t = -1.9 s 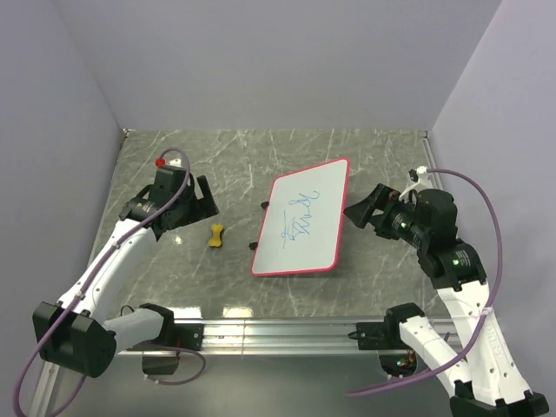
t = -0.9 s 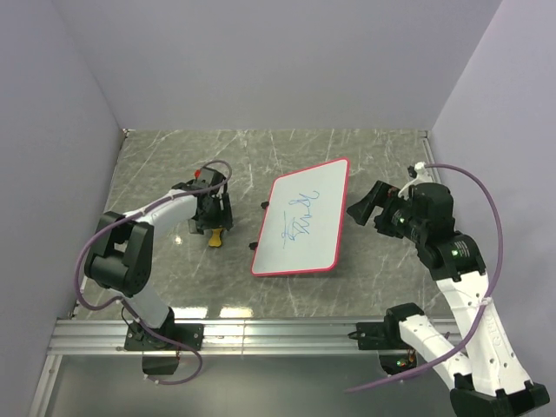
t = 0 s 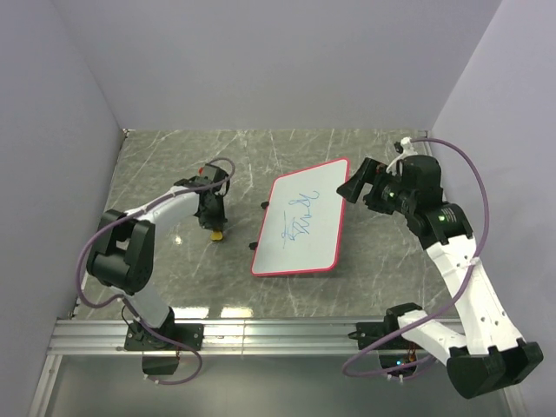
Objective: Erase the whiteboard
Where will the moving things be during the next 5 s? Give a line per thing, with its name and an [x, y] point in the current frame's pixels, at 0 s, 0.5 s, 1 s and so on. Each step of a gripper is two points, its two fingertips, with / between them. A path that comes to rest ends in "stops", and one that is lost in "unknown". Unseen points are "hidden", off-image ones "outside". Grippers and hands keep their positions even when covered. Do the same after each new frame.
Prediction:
yellow bone-shaped eraser: [217, 229] [262, 190] [295, 206] [307, 204] [310, 197] [283, 201] [295, 202] [280, 202] [291, 217] [292, 230] [283, 227]
robot's left gripper: [219, 228]/[220, 228] [265, 188]/[266, 188] [298, 204]/[299, 204] [310, 204]/[311, 204] [321, 192]/[321, 192] [276, 202]/[277, 202] [310, 199]/[311, 199] [286, 202]/[286, 201] [291, 216]/[292, 216] [297, 229]/[298, 229] [272, 228]/[272, 228]
robot's right gripper: [339, 189]/[363, 197] [332, 192]/[353, 200] [329, 212]/[337, 216] [326, 211]/[326, 211] [327, 210]/[327, 211] [327, 210]/[327, 211] [327, 210]/[327, 211] [327, 211]/[327, 211] stops

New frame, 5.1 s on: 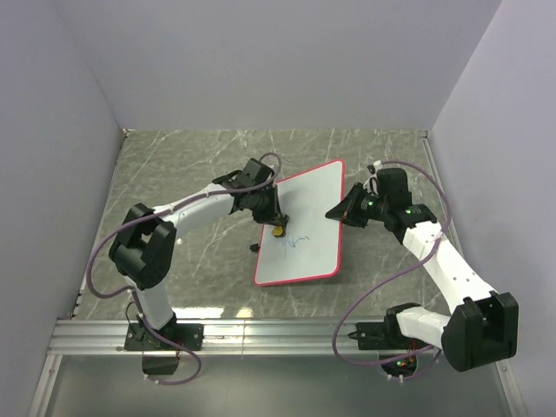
yellow bone-shaped eraser: [281, 226] [289, 222] [297, 221] [304, 220] [281, 225] [275, 225] [304, 214] [277, 216] [285, 227] [290, 217] [250, 193]
red-framed whiteboard: [301, 225] [301, 224] [301, 217] [301, 210] [301, 205] [301, 203] [301, 201] [302, 199] [303, 195] [303, 198] [302, 212]
robot's left gripper: [283, 224]/[284, 224] [279, 222]/[280, 221] [287, 222]/[288, 221] [308, 219]/[309, 219] [281, 225]/[282, 225] [277, 226]/[278, 225] [310, 213]/[311, 213] [277, 213]/[278, 213] [292, 229]/[292, 229] [307, 212]/[308, 212] [251, 184]/[252, 184]
robot's right gripper: [328, 215]/[328, 216] [328, 216]/[328, 216] [328, 215]/[328, 215] [326, 199]/[326, 199] [325, 192]/[325, 192] [325, 189]/[325, 190] [325, 187]/[325, 187] [324, 186]/[325, 186] [323, 178]/[323, 178] [322, 180]/[322, 180] [323, 195]/[324, 196]

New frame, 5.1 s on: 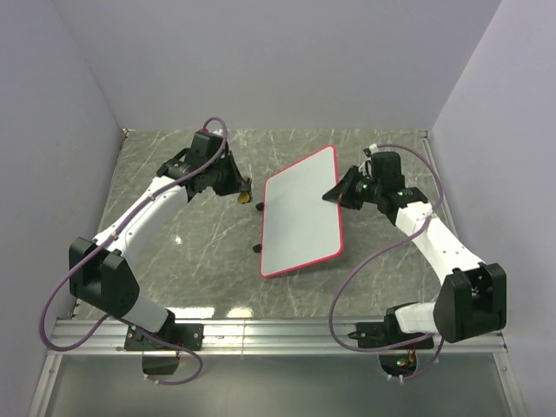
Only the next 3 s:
yellow bone-shaped eraser: [245, 190] [230, 215] [223, 230] [226, 231] stops
robot's left gripper: [246, 188]/[247, 188] [213, 218]/[227, 215] [207, 236]/[227, 233] [215, 229]/[240, 222] [211, 197]/[234, 186] [171, 224]/[201, 208] [178, 239]/[202, 225]
robot's right gripper: [324, 198]/[324, 198] [317, 206]/[327, 213] [320, 198]/[341, 207] [337, 209]/[360, 213] [350, 227]/[371, 230] [349, 248]/[367, 251] [350, 258]/[367, 260]

